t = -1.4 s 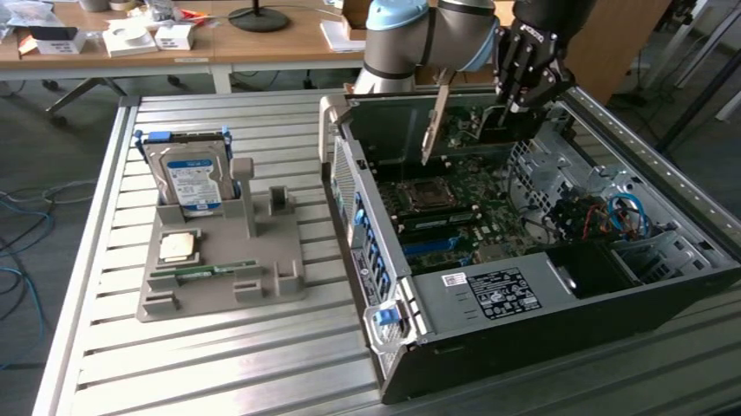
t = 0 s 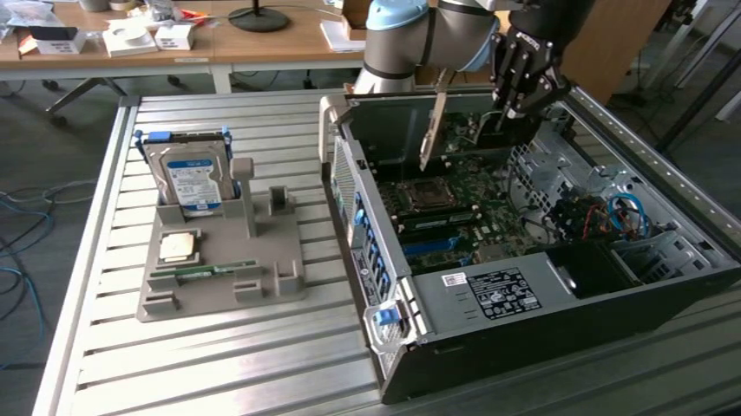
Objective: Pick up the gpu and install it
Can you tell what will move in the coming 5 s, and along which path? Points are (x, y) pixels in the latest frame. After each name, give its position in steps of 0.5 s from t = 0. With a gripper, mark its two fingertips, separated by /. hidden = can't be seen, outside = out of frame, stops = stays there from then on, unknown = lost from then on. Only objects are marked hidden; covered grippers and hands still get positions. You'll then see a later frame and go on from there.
graphics card with metal bracket: (480, 126) (478, 130) (476, 133) (474, 137) (473, 140) stops
black two-finger gripper: (501, 125)/(498, 119) (499, 128)/(496, 123) (497, 132)/(494, 126) (495, 136)/(491, 130) (493, 139)/(490, 133) stops

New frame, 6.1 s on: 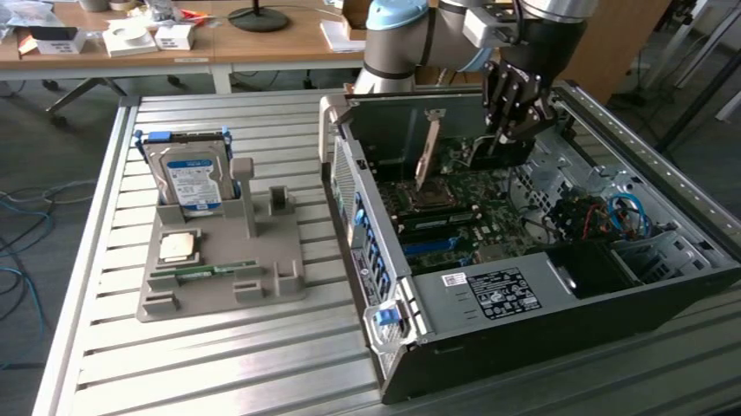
graphics card with metal bracket: (471, 150) (470, 153) (469, 156) (468, 157) (468, 157) (466, 159) (465, 161) (464, 163) stops
black two-finger gripper: (492, 150)/(489, 144) (491, 153)/(487, 147) (489, 156)/(486, 150) (489, 157)/(485, 151) (489, 157)/(485, 151) (488, 159)/(484, 154) (487, 161)/(483, 156) (486, 163)/(482, 157) stops

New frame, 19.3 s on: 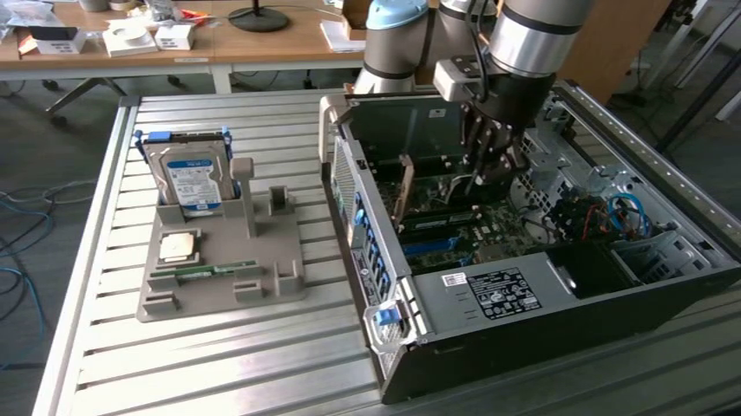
graphics card with metal bracket: (446, 188) (446, 191) (446, 194) (445, 195) (443, 196) (443, 198) (443, 199) stops
black two-finger gripper: (468, 192)/(464, 186) (468, 194)/(465, 189) (469, 197)/(465, 191) (468, 198)/(464, 192) (466, 198)/(463, 192) (466, 200)/(462, 194) (465, 202)/(462, 196) stops

